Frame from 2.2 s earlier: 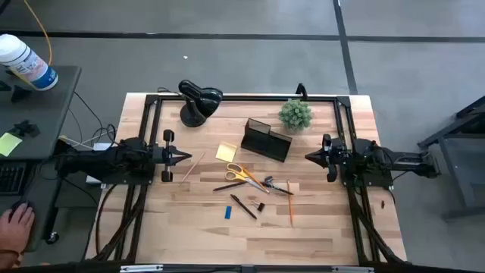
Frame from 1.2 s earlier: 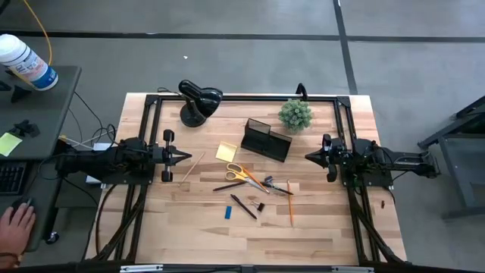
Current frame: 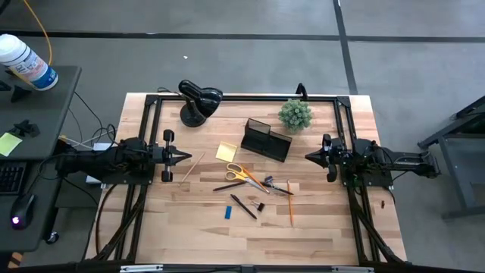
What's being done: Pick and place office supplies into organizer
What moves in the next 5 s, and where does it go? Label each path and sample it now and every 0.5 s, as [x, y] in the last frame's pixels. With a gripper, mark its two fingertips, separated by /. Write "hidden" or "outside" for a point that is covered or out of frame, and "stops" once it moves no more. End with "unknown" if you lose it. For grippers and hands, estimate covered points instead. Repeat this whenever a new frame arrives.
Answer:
robot's left gripper: [192, 157]/[192, 157] [192, 157]/[192, 157] [192, 157]/[192, 157] [192, 156]/[192, 156] [192, 155]/[192, 155] [192, 156]/[192, 156] [188, 148]/[188, 148] [196, 133]/[196, 133] [209, 140]/[209, 140] [214, 153]/[214, 153] [212, 143]/[212, 143]
robot's right gripper: [305, 157]/[305, 157] [305, 157]/[305, 157] [305, 157]/[305, 157] [305, 157]/[305, 157] [305, 154]/[305, 154] [307, 147]/[307, 147] [316, 128]/[316, 128] [311, 112]/[311, 112] [289, 123]/[289, 122] [284, 151]/[284, 150] [284, 185]/[283, 178]

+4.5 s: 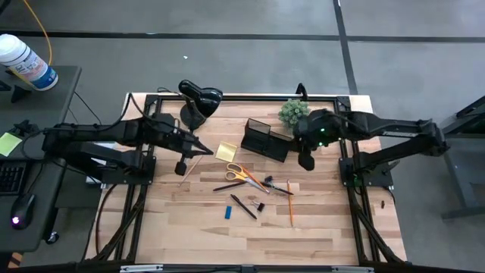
robot's left gripper: [214, 153]/[214, 153] [212, 143]/[212, 143] stops
robot's right gripper: [284, 151]/[284, 150] [284, 185]/[283, 178] [280, 198]/[280, 192] [279, 195]/[280, 189] [280, 192]/[281, 186] [281, 195]/[283, 189] [282, 197]/[282, 196] [270, 183]/[270, 181] [273, 139]/[274, 138] [277, 139]/[277, 138] [273, 132]/[273, 131]

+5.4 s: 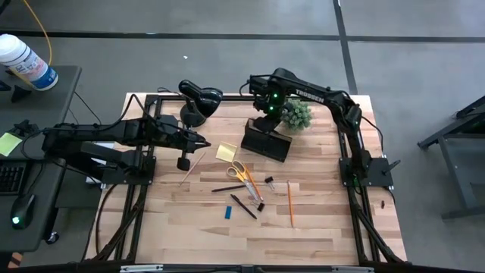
robot's right gripper: [272, 132]/[273, 132] [271, 134]/[272, 133] [270, 136]/[271, 136] [267, 135]/[268, 135] [263, 135]/[265, 135] [260, 135]/[261, 135] [262, 129]/[263, 129] [261, 128]/[262, 128] [261, 128]/[263, 128] [266, 145]/[268, 145] [263, 139]/[266, 139]

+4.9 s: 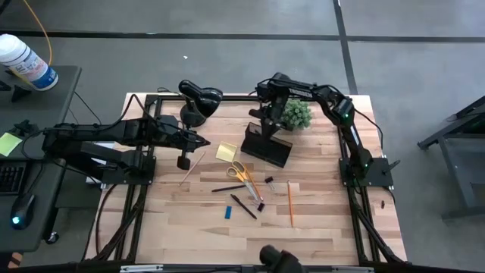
robot's left gripper: [210, 143]/[210, 143] [210, 143]/[210, 143] [210, 144]/[210, 144] [205, 167]/[205, 167] [213, 181]/[213, 181] [219, 195]/[219, 195] [227, 190]/[226, 194] [215, 185]/[214, 192] stops
robot's right gripper: [264, 140]/[266, 141] [262, 137]/[266, 139] [273, 130]/[275, 129] [290, 150]/[292, 147] [282, 166]/[284, 164] [280, 170]/[282, 167] [276, 171]/[277, 168] [269, 167]/[270, 164] stops

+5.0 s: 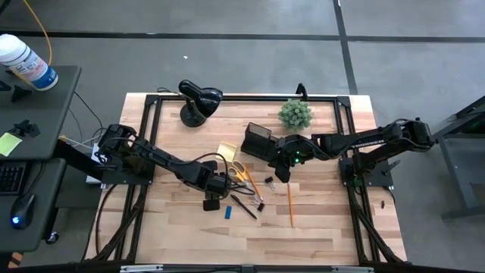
robot's left gripper: [218, 186]/[218, 192] [218, 187]/[219, 194] [218, 190]/[218, 195] [218, 192]/[218, 193] [220, 191]/[220, 191] [222, 178]/[222, 178] [228, 141]/[228, 141] [227, 122]/[227, 123] [238, 118]/[238, 118] [248, 112]/[248, 112] [244, 113]/[244, 113]
robot's right gripper: [267, 165]/[268, 162] [267, 165]/[268, 162] [267, 165]/[268, 162] [267, 165]/[268, 162] [268, 165]/[269, 161] [278, 155]/[279, 152] [283, 149]/[284, 146] stops

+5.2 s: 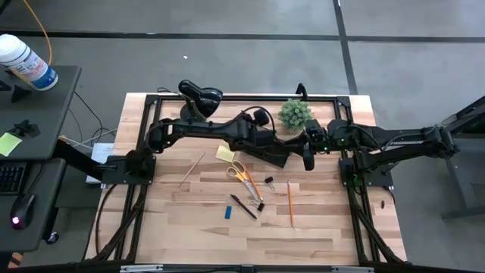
robot's left gripper: [244, 114]/[244, 114] [245, 114]/[244, 114] [247, 113]/[241, 115] [245, 104]/[239, 110] [245, 138]/[243, 147] [237, 170]/[234, 178] [221, 181]/[220, 190] [230, 210]/[224, 216] [238, 194]/[232, 200] [236, 190]/[230, 196] [237, 195]/[231, 200]
robot's right gripper: [283, 147]/[284, 144] [283, 147]/[284, 144] [283, 147]/[284, 144] [283, 147]/[284, 144] [285, 151]/[285, 148] [274, 175]/[275, 171] [263, 186]/[264, 183] [261, 193]/[262, 191] [276, 202]/[277, 198] [283, 199]/[284, 194] [278, 186]/[279, 182]

